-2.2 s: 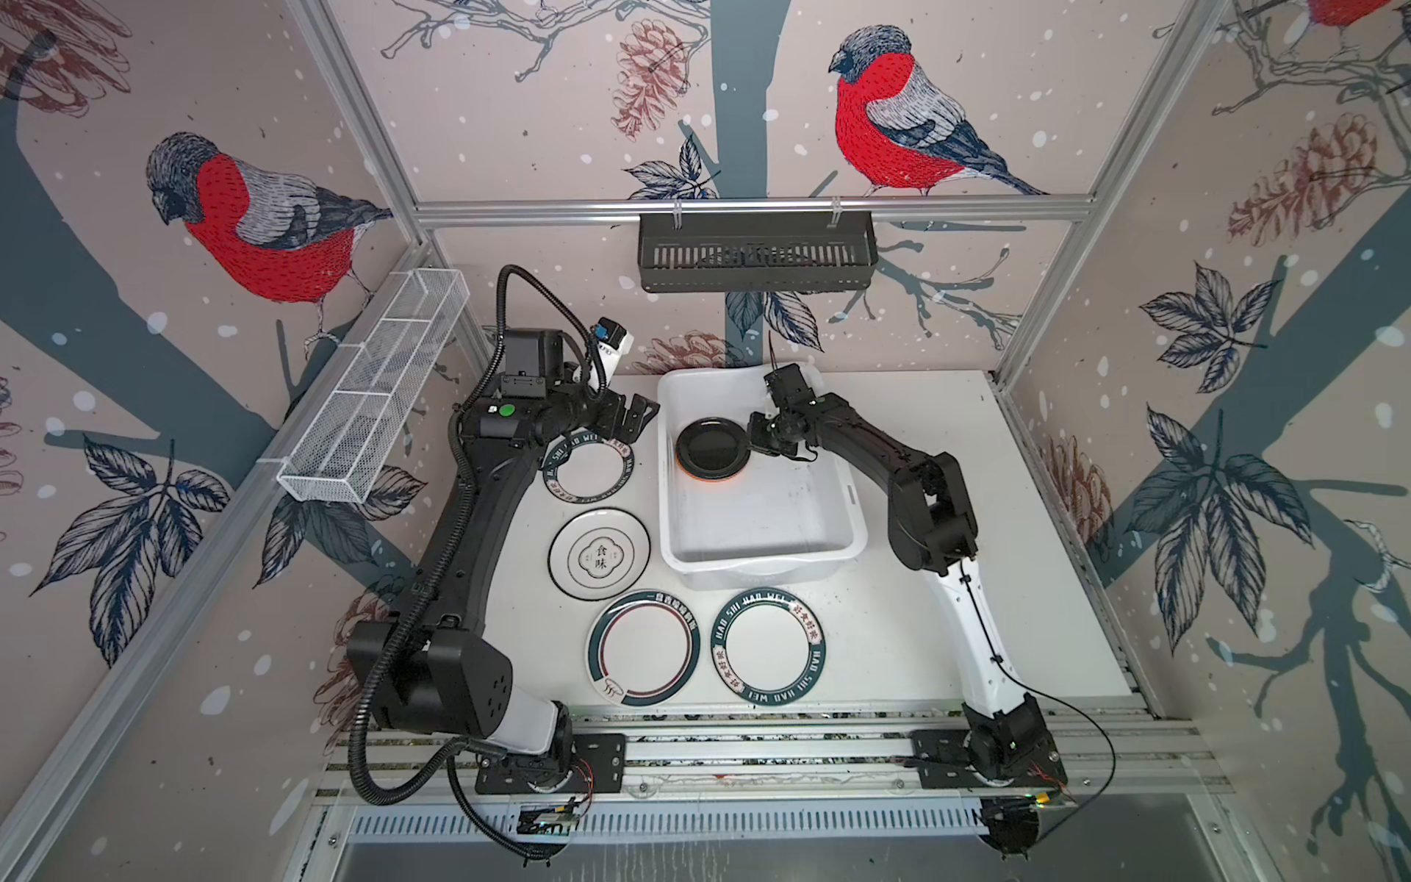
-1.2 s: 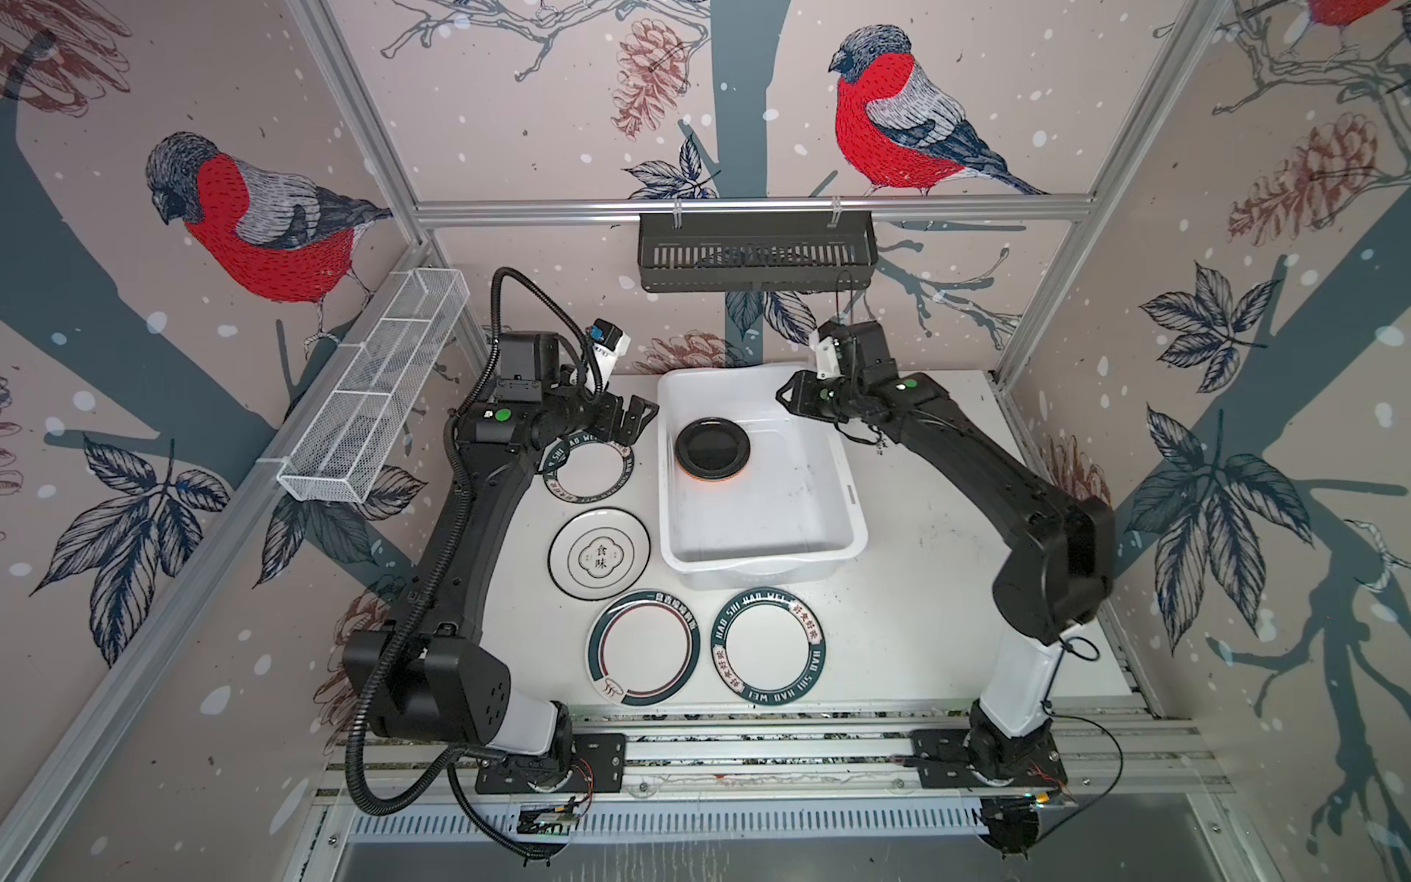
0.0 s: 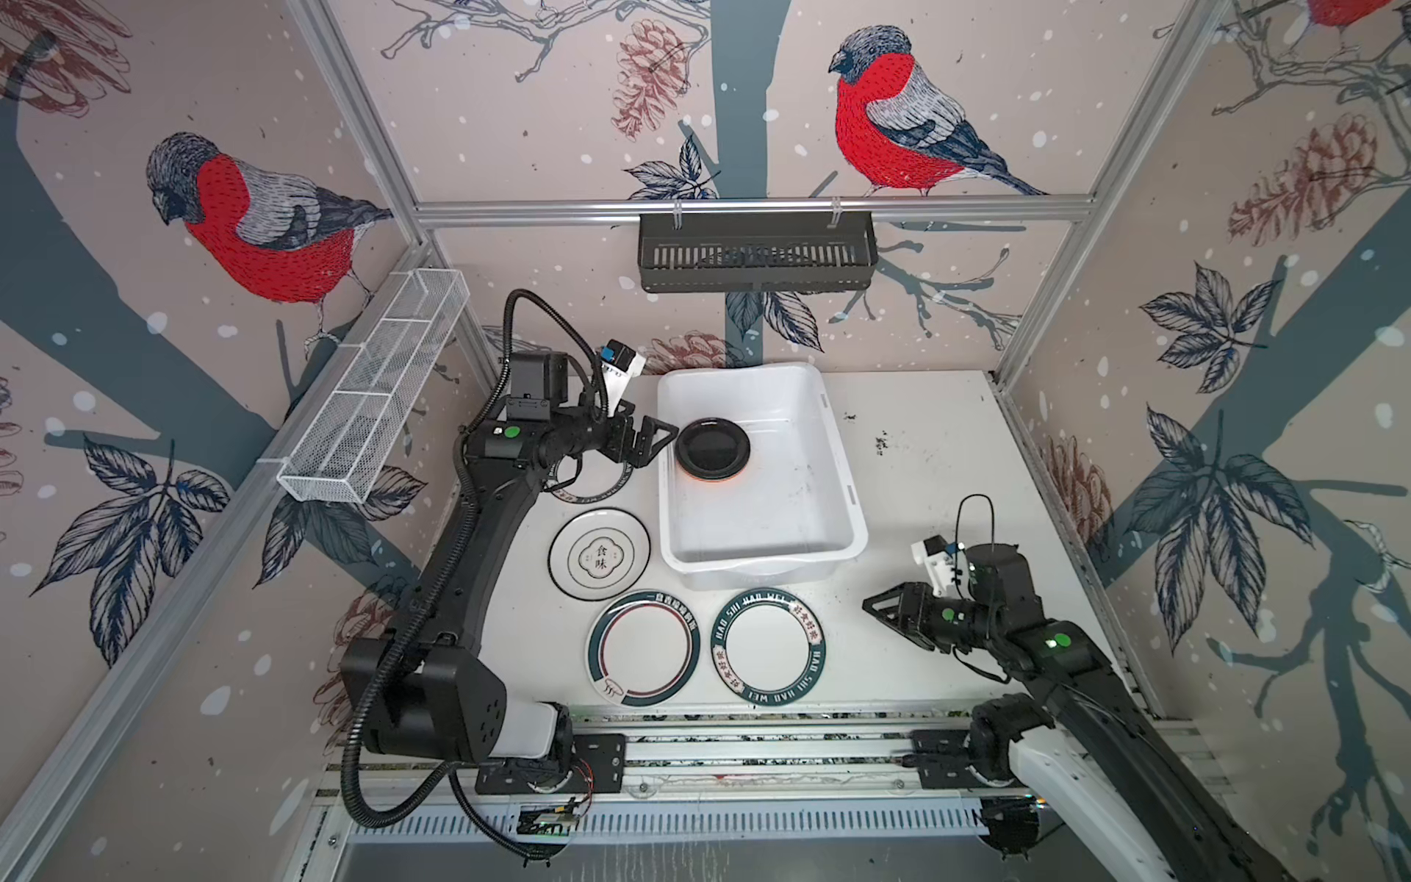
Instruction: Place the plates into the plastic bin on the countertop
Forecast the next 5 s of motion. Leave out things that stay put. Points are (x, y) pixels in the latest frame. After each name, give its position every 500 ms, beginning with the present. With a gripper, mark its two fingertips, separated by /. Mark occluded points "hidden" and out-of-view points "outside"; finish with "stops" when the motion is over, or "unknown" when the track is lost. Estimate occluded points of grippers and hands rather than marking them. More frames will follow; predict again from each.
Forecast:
robot's right gripper: (865, 604)/(877, 614) (840, 646)/(852, 657) (830, 647)/(840, 658) (820, 644)/(829, 653) (817, 640)/(825, 647) (815, 635)/(822, 643) (814, 635)/(819, 640) (815, 634)/(819, 639) (808, 632)/(812, 635) (813, 629)/(814, 630) (821, 621)/(822, 622)

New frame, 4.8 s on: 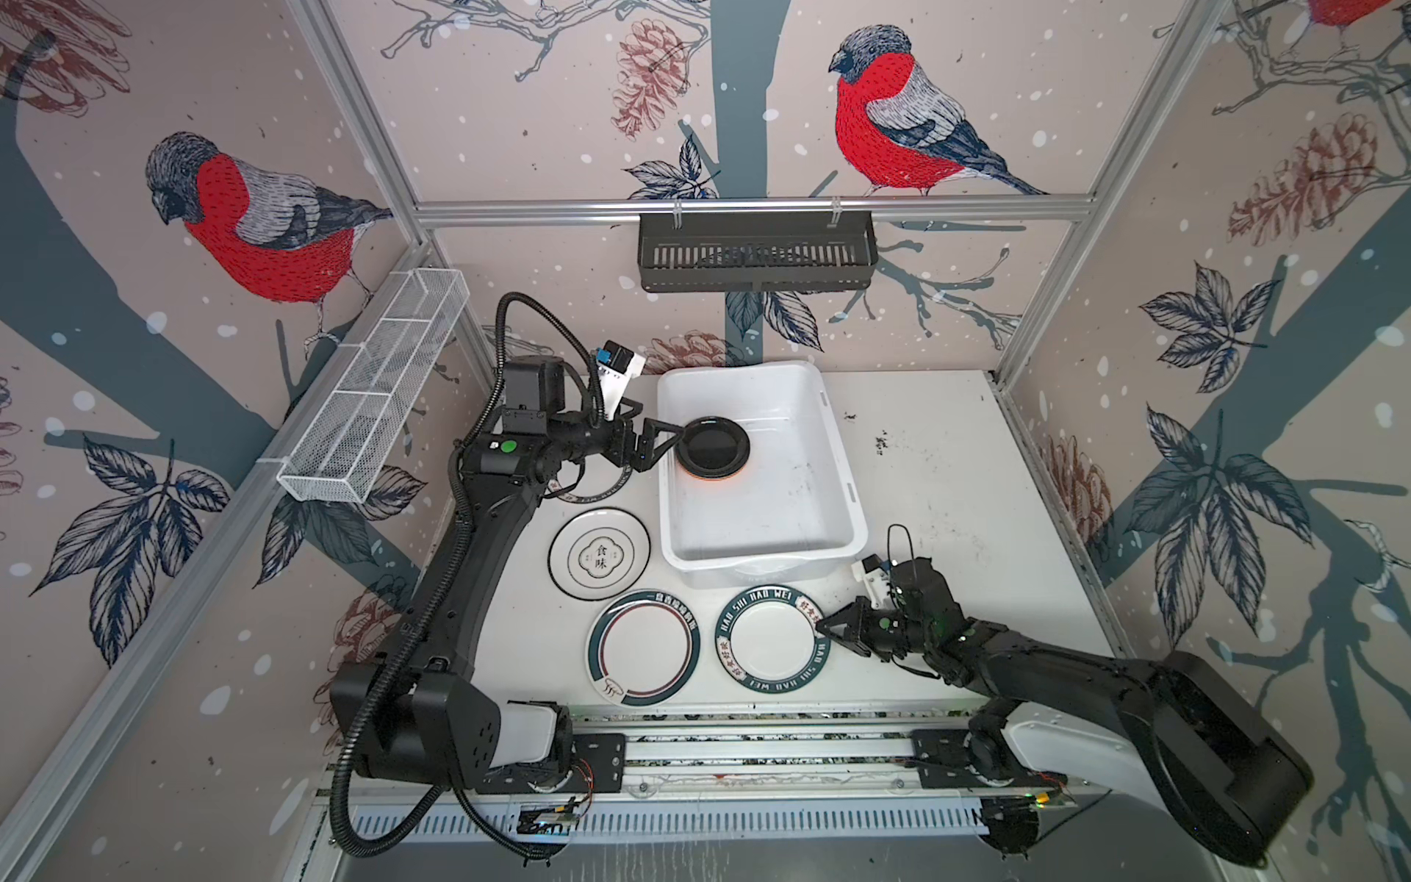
green-rimmed lettered plate: (772, 639) (778, 631) (782, 648) (784, 662) (775, 669) (734, 588) (732, 485) (743, 487) (743, 508) (742, 517) (736, 520)
robot's left gripper: (643, 407)/(682, 431) (643, 405)/(683, 428) (643, 404)/(683, 426) (641, 400)/(681, 422) (621, 387)/(663, 408) stops
robot's right gripper: (818, 626)/(819, 627) (824, 620)/(825, 621) (827, 629)/(829, 630) (829, 638)/(830, 639) (818, 635)/(819, 635) (776, 549)/(777, 549) (773, 449)/(774, 449) (778, 459)/(779, 459) (773, 480)/(774, 480) (769, 491)/(771, 491) (767, 497)/(771, 496)

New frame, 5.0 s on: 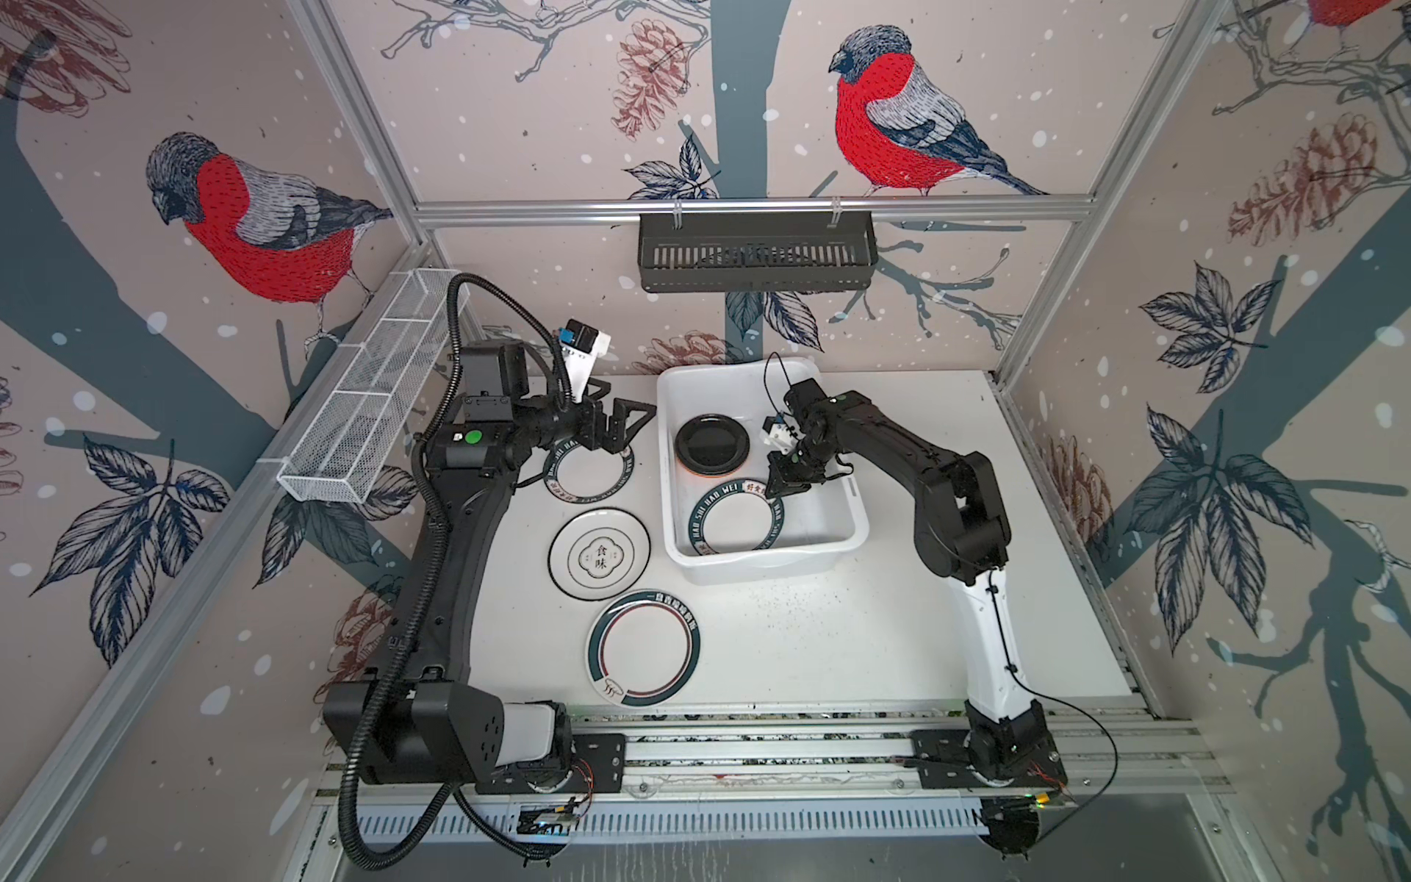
robot's left gripper: (611, 386)/(653, 409) (610, 388)/(653, 410) (596, 401)/(643, 414) (591, 417)/(639, 425) (602, 446)/(646, 450) (558, 459)/(601, 444) (554, 489)/(584, 470) (540, 500)/(562, 480) (545, 497)/(564, 479) (552, 486)/(567, 470) (554, 483)/(564, 472)
robot's right gripper: (767, 497)/(771, 496) (771, 500)/(777, 499) (769, 492)/(782, 490) (785, 438)/(800, 435) (808, 514)/(822, 512) (797, 510)/(808, 508) (796, 498)/(808, 497) (797, 490)/(808, 490) (801, 478)/(812, 478) stops

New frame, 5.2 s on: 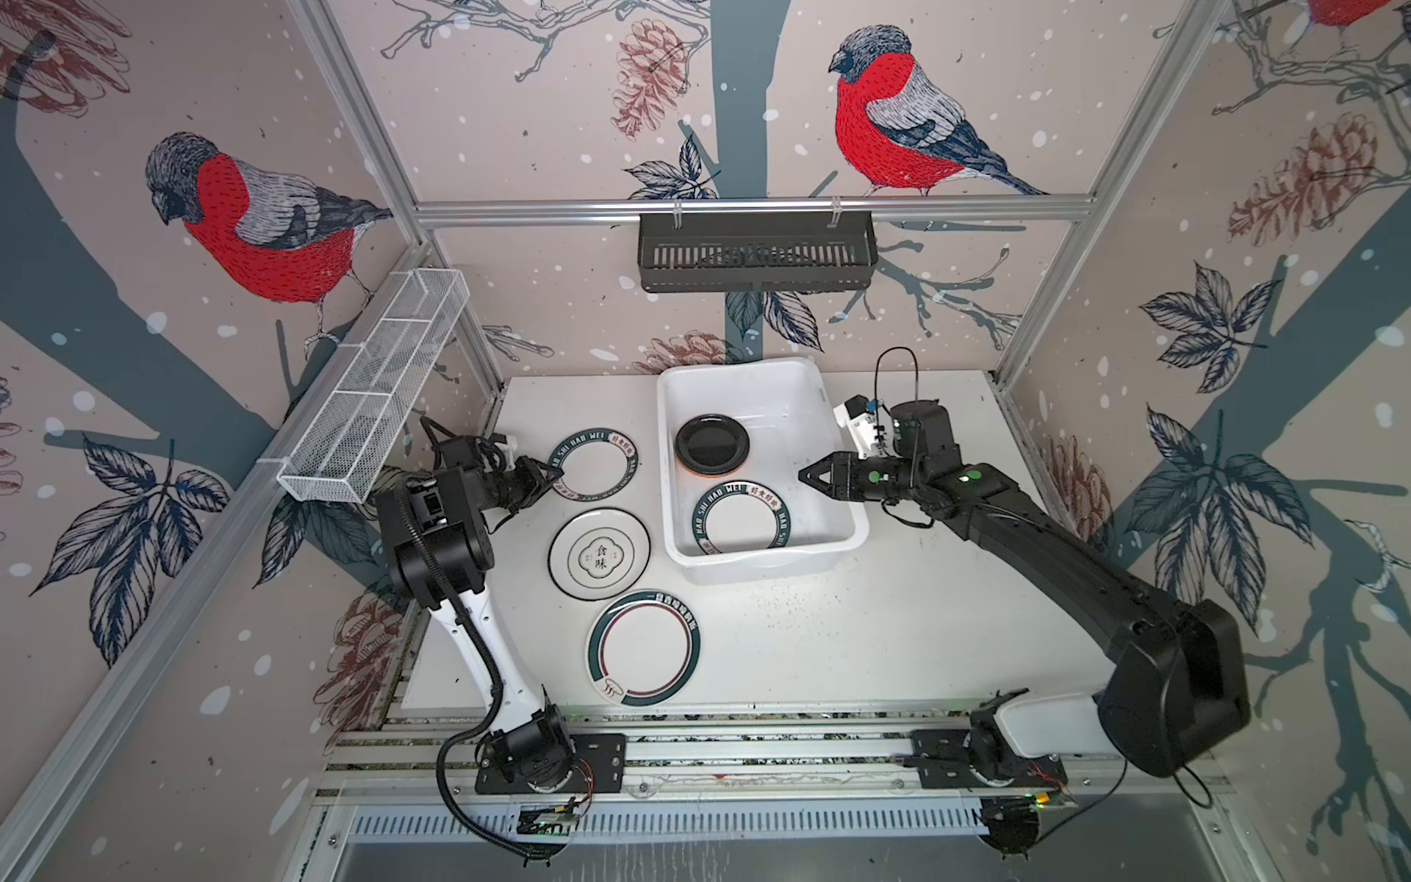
green-rimmed lettered plate: (593, 465) (593, 463) (595, 462) (593, 452) (593, 433) (605, 415) (623, 401) (649, 401) (675, 401) (703, 406) (712, 406)
robot's left gripper: (556, 482)/(563, 473) (558, 480)/(560, 477) (557, 475)/(558, 473) (555, 465)/(556, 463) (555, 450)/(556, 448) (567, 433)/(567, 431) (587, 418)/(587, 416) (611, 415)/(611, 413) (638, 405)/(639, 403) (659, 404)/(660, 403) (666, 404)/(667, 403)
robot's right gripper: (801, 475)/(810, 476) (800, 474)/(810, 475) (800, 475)/(809, 476) (801, 472)/(810, 474) (799, 467)/(809, 469) (799, 466)/(808, 467) (798, 462)/(808, 464) (788, 460)/(799, 462) (762, 430)/(776, 430) (746, 406)/(760, 407) (750, 405)/(757, 406)

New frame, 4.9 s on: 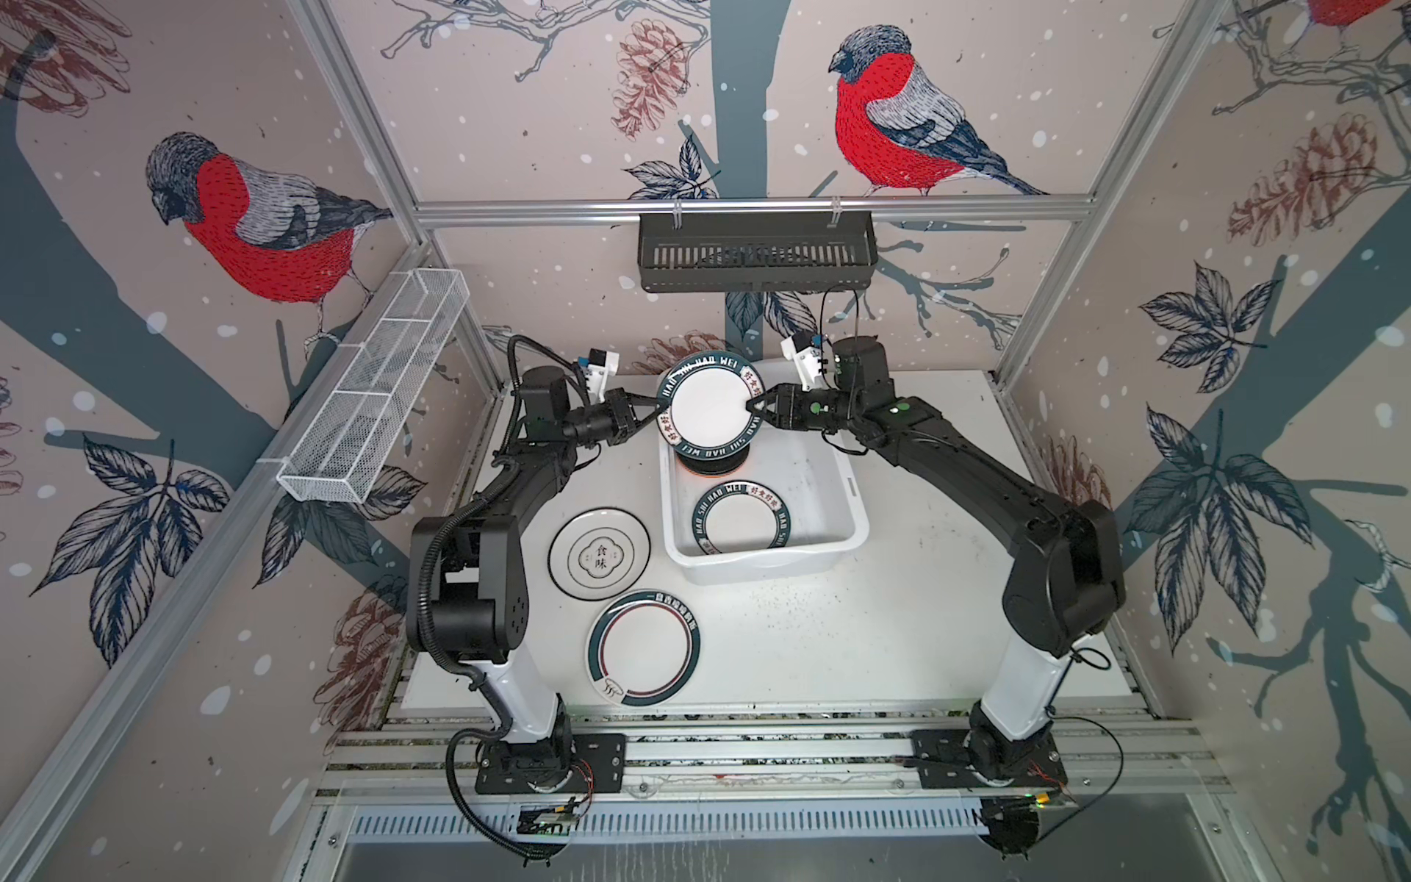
green-rimmed lettered plate: (710, 406) (719, 408) (721, 410) (740, 414) (756, 435) (761, 445) (765, 454) (755, 480) (744, 505) (740, 517) (739, 520)
robot's left gripper: (666, 404)/(667, 403) (674, 403)/(675, 402) (674, 403)/(676, 402) (657, 398)/(671, 392) (622, 378)/(641, 375) (611, 368)/(635, 368) (588, 371)/(617, 379) (586, 375)/(616, 383) (589, 377)/(618, 382) (589, 373)/(618, 378) (589, 364)/(618, 368)
robot's right gripper: (748, 405)/(758, 406) (752, 403)/(754, 404) (753, 405)/(754, 406) (765, 402)/(766, 403) (786, 430)/(787, 431) (789, 444)/(791, 444) (789, 443)/(791, 443) (773, 475)/(775, 476) (770, 495)/(772, 495) (764, 507)/(767, 508) (766, 508)/(772, 509)

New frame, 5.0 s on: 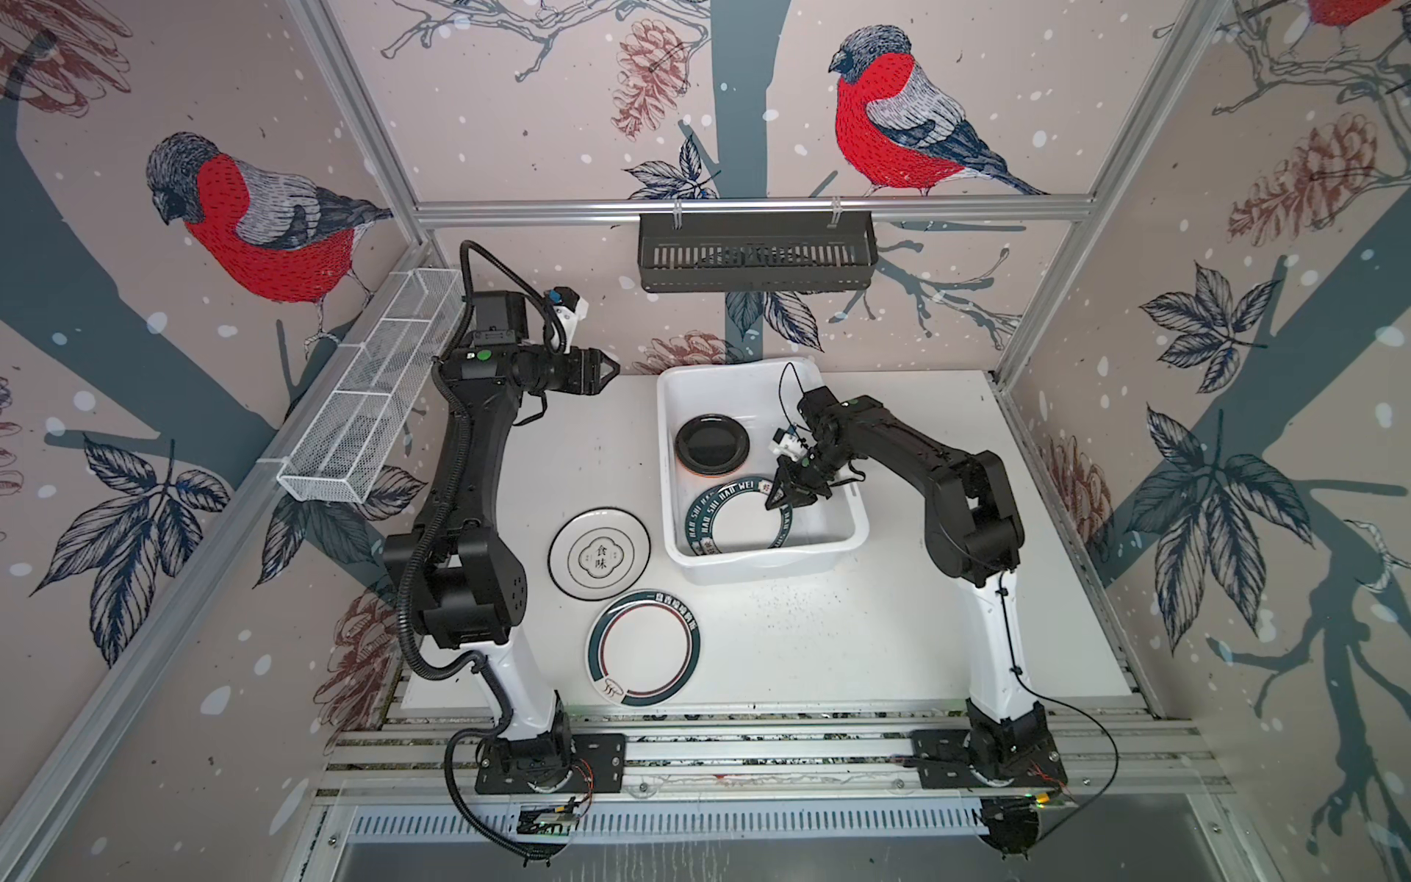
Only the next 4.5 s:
robot's left gripper: (589, 364)/(618, 368) (589, 364)/(618, 368) (589, 364)/(618, 368) (590, 366)/(619, 370) (590, 357)/(618, 361) (590, 360)/(620, 363) (576, 384)/(609, 382) (574, 447)/(605, 435) (557, 499)/(584, 484) (545, 531)/(570, 517)
robot's right gripper: (766, 508)/(772, 509) (763, 507)/(771, 509) (763, 506)/(773, 508) (763, 507)/(774, 509) (764, 505)/(776, 507) (765, 506)/(778, 507) (773, 419)/(787, 421) (790, 375)/(805, 378) (768, 388)/(782, 389) (771, 399)/(785, 399)

